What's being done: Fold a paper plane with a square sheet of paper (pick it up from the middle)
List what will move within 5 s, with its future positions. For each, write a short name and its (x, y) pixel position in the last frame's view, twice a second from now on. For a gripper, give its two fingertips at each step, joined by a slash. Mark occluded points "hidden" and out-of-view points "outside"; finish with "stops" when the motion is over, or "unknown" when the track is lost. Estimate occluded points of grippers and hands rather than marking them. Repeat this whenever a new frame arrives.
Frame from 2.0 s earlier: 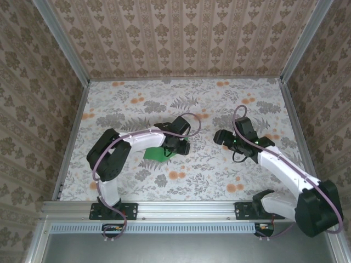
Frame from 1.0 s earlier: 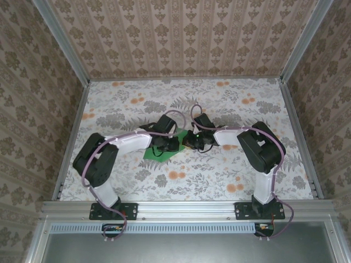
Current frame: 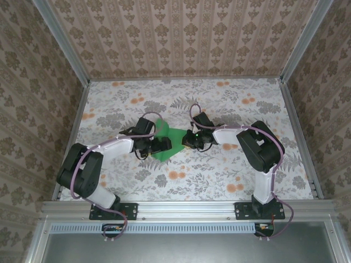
green paper sheet: (167, 141) (170, 143) (172, 145) (174, 147) (178, 147) stops
robot's left gripper: (153, 152)/(169, 147) (168, 146)/(181, 143) (154, 140)/(167, 134) (136, 149)/(149, 139) (139, 148)/(152, 139) (168, 144)/(173, 142) (175, 145)/(177, 145) stops
robot's right gripper: (182, 144)/(183, 145) (188, 143)/(189, 144) (188, 136)/(190, 137) (163, 154)/(164, 154) (171, 160)/(173, 159) (189, 147)/(198, 149) (191, 152)/(199, 154) (190, 157)/(197, 158) (188, 159)/(193, 160) (183, 156)/(188, 158) (183, 153)/(187, 155)

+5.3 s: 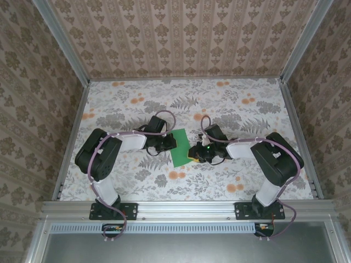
robot's left gripper: (175, 146)/(175, 146) (175, 145)/(176, 144) (174, 145)/(174, 145) (175, 144)/(175, 144) (174, 143)/(174, 143) (170, 142)/(170, 142) (171, 141)/(171, 141) (171, 141)/(171, 141) (171, 141)/(171, 141) (166, 140)/(169, 139) (162, 142)/(165, 140)
robot's right gripper: (187, 157)/(189, 158) (190, 159)/(190, 159) (191, 161)/(193, 162) (192, 161)/(192, 161) (181, 155)/(181, 155) (179, 154)/(179, 154) (177, 153)/(178, 153) (177, 153)/(178, 153) (177, 153)/(177, 153) (176, 152)/(178, 153) (174, 150)/(178, 153)

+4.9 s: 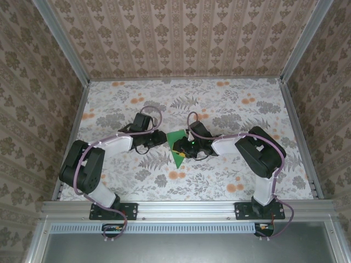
robot's left gripper: (162, 141)/(165, 140) (168, 146)/(170, 145) (171, 151)/(173, 151) (173, 152)/(173, 152) (174, 151)/(174, 151) (175, 151)/(175, 151) (176, 146)/(177, 146) (180, 156)/(181, 156) (179, 159)/(180, 159) (179, 161)/(180, 160) (178, 164)/(178, 163)
robot's right gripper: (173, 150)/(178, 153) (177, 153)/(178, 153) (177, 153)/(178, 153) (177, 153)/(178, 153) (180, 153)/(180, 153) (184, 154)/(184, 154) stops

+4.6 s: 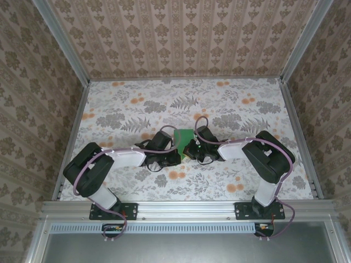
robot's right gripper: (184, 153)/(184, 153) (184, 153)/(184, 153) (184, 153)/(184, 153) (185, 149)/(185, 149) (186, 151)/(186, 151) (203, 142)/(203, 142) (185, 149)/(185, 149) (198, 147)/(198, 147) (186, 147)/(186, 147) (185, 151)/(185, 151) (185, 150)/(186, 150)

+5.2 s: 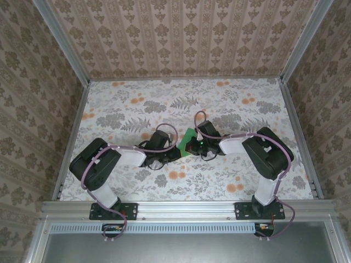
robot's left gripper: (179, 155)/(180, 155) (170, 156)/(170, 156) (171, 146)/(175, 145) (183, 147)/(184, 147) (179, 148)/(180, 148) (179, 148)/(179, 148) (179, 147)/(179, 147) (179, 147)/(179, 147) (172, 141)/(180, 141) (180, 143)/(190, 150) (184, 149)/(191, 157)
robot's right gripper: (186, 150)/(186, 150) (186, 150)/(186, 150) (187, 143)/(192, 145) (199, 143)/(207, 148) (198, 145)/(205, 150) (196, 146)/(201, 151) (194, 144)/(198, 148) (193, 146)/(194, 148) (195, 149)/(195, 149) (196, 147)/(196, 147) (196, 146)/(196, 146)

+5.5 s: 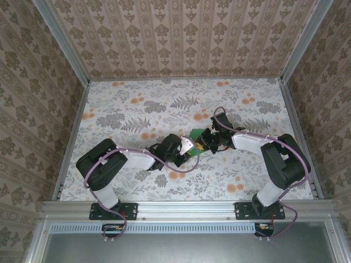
robot's left gripper: (186, 150)/(189, 154) (188, 153)/(189, 154) (185, 151)/(186, 152) (186, 152)/(187, 153) (187, 153)/(188, 153) (186, 152)/(187, 152) (186, 151)/(189, 151) (189, 150)/(190, 150) (181, 145)/(184, 145) (186, 148)/(188, 148) (189, 147)/(189, 147)
robot's right gripper: (195, 144)/(196, 145) (196, 140)/(201, 146) (201, 136)/(208, 142) (196, 144)/(203, 148) (192, 143)/(198, 146) stops

